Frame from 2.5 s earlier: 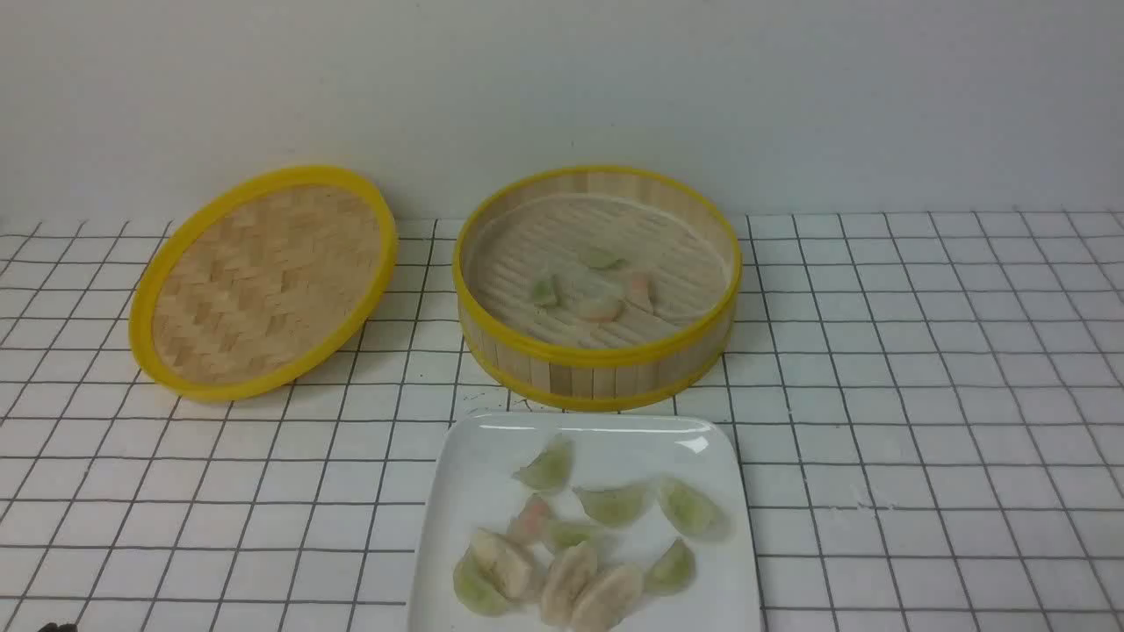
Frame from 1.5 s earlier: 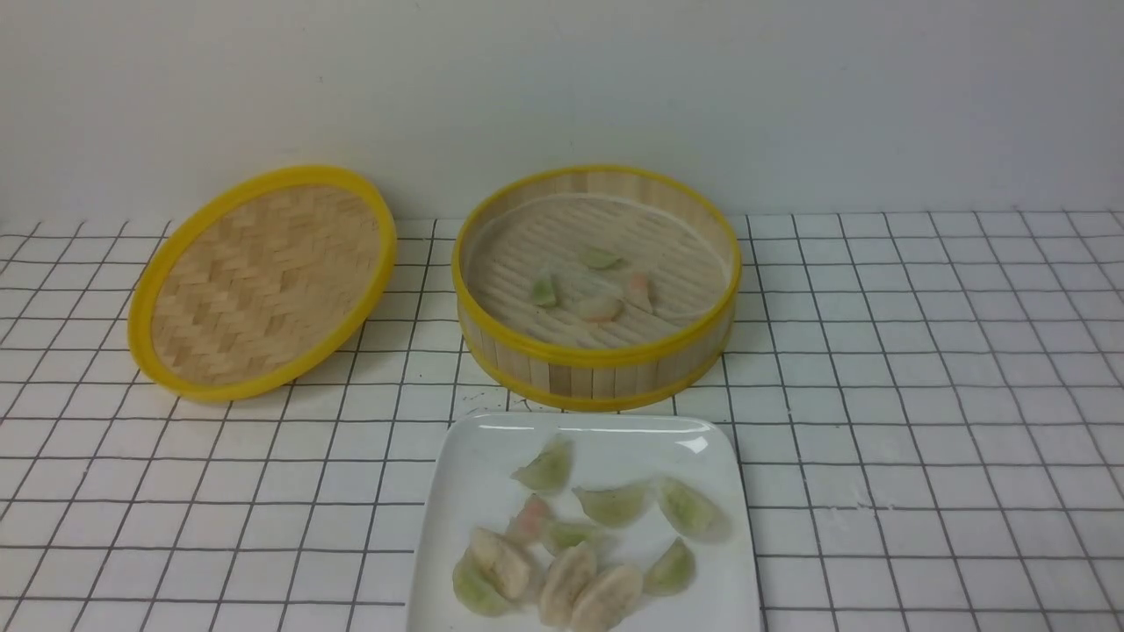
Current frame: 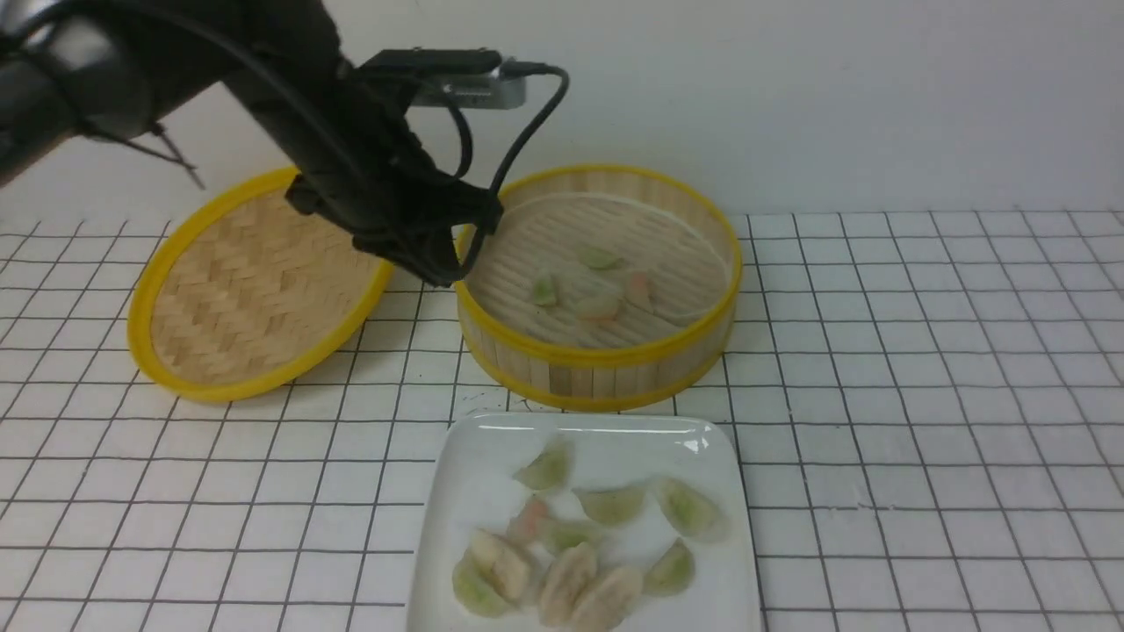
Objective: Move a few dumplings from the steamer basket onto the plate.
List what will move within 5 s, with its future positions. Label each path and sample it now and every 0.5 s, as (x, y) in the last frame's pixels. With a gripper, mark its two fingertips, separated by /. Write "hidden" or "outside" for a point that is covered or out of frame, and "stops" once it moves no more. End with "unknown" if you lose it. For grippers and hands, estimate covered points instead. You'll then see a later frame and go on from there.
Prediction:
green dumpling: (544, 291) (544, 291) (528, 300) (487, 322) (468, 375) (484, 475) (490, 514) stops
pink dumpling: (639, 290) (639, 290) (639, 290) (639, 290) (639, 290) (639, 290) (639, 290) (641, 269) (643, 235) (646, 202) (697, 466)
robot's left gripper: (447, 277)/(447, 277) (527, 254)/(567, 265) (533, 288)/(552, 294) (516, 109)/(541, 114) (442, 456)/(467, 463) (469, 480)/(512, 493) (392, 315)/(393, 315) (279, 309)/(279, 309) (250, 316)/(250, 316) stops
robot's right gripper: outside outside (1120, 435)/(1120, 435) (1115, 434)/(1116, 434) (1114, 389)/(1114, 389) (939, 234)/(939, 234) (710, 221)/(727, 218) (638, 279)/(673, 270) (620, 293)/(654, 281) (628, 234)/(647, 229) (690, 415)/(714, 407)

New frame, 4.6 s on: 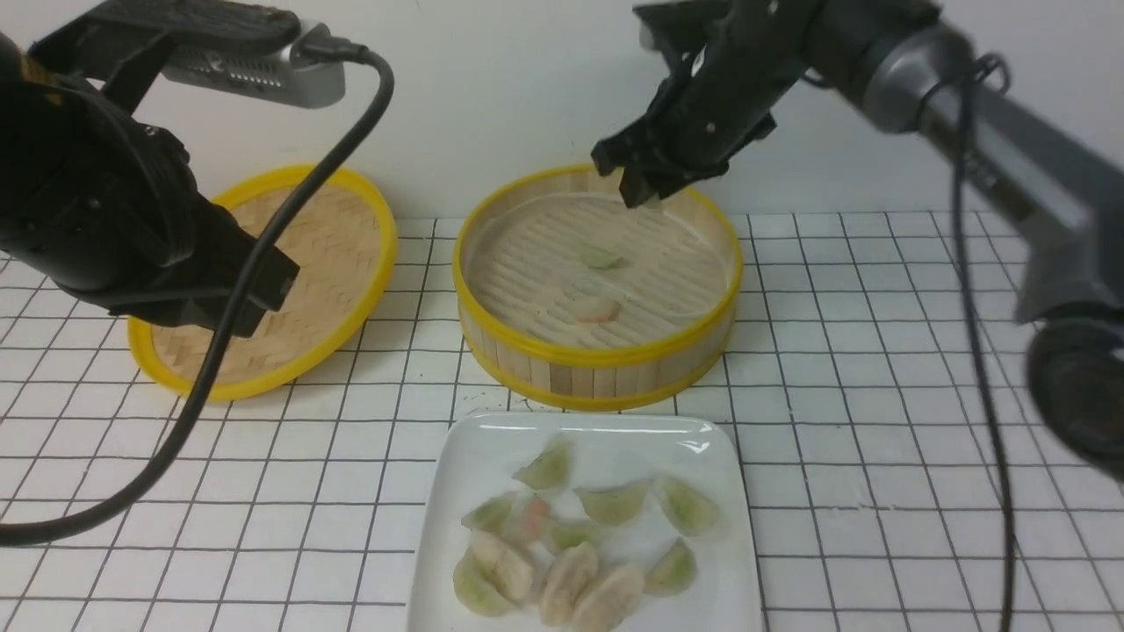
pink dumpling: (646, 195) (709, 534) hidden (653, 627) stops
robot's left gripper: (248, 316)/(248, 316) (249, 316)/(249, 316) (249, 316)/(249, 316) (253, 314)/(253, 314) (309, 257)/(309, 257) (240, 222)/(240, 222) outside outside outside stops
robot's right gripper: (631, 199)/(651, 194) (686, 519)/(709, 507) (639, 624)/(688, 591) (867, 421)/(879, 414) outside outside outside outside outside outside outside

